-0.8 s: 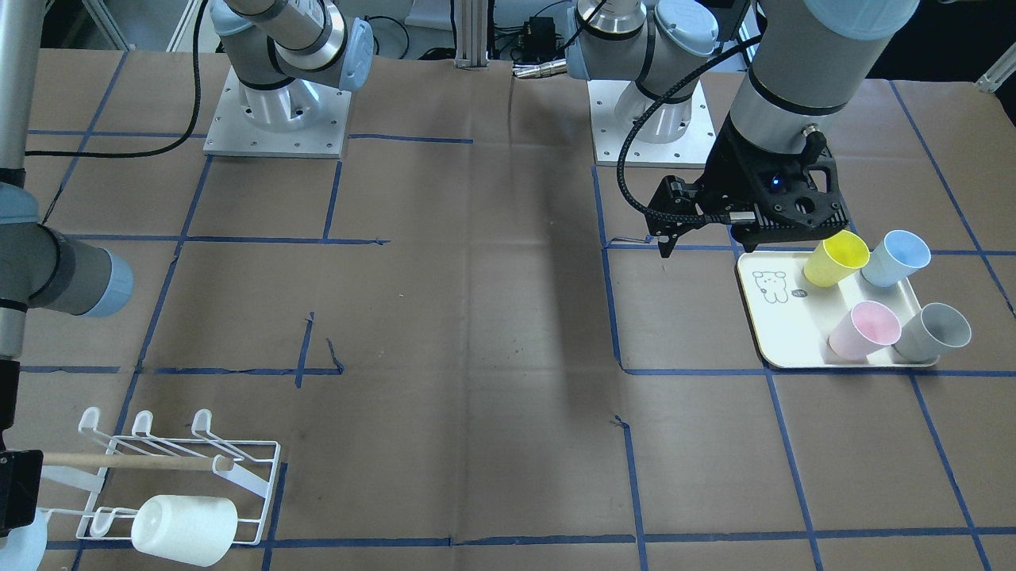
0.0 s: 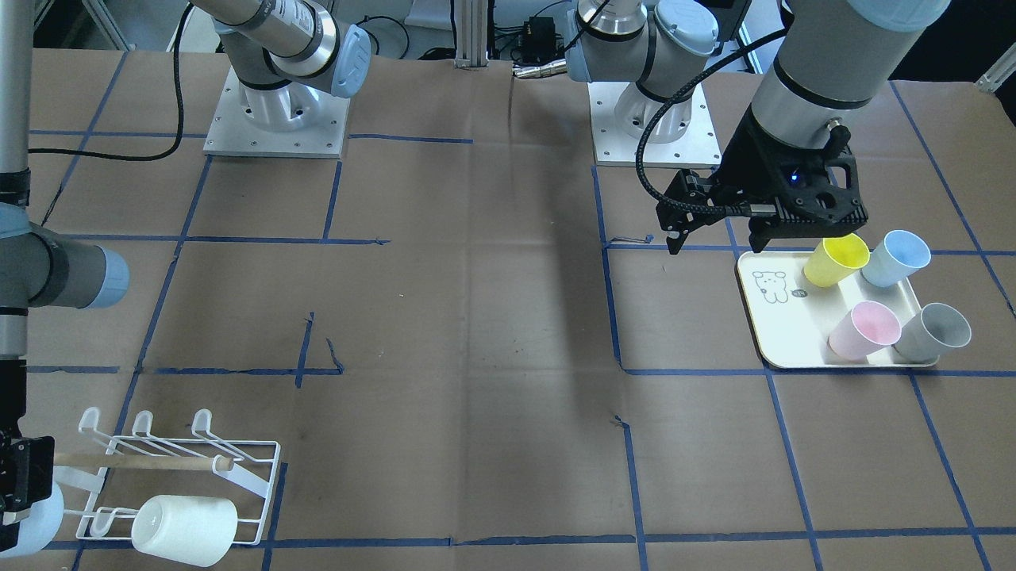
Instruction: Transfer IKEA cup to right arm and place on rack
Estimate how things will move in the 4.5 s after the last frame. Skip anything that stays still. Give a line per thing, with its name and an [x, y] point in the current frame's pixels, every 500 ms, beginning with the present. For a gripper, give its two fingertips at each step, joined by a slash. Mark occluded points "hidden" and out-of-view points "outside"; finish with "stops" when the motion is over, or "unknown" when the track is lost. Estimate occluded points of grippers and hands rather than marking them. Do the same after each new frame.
pale blue cup: [25, 520] [43, 518] [60, 515] [69, 521] stops
robot's right gripper: outside [20, 546]/outside [33, 538]/outside [43, 524]/outside [92, 448]/[9, 451] [221, 353]/[137, 351] [298, 244]/[222, 240] [298, 180]/[222, 175] stops

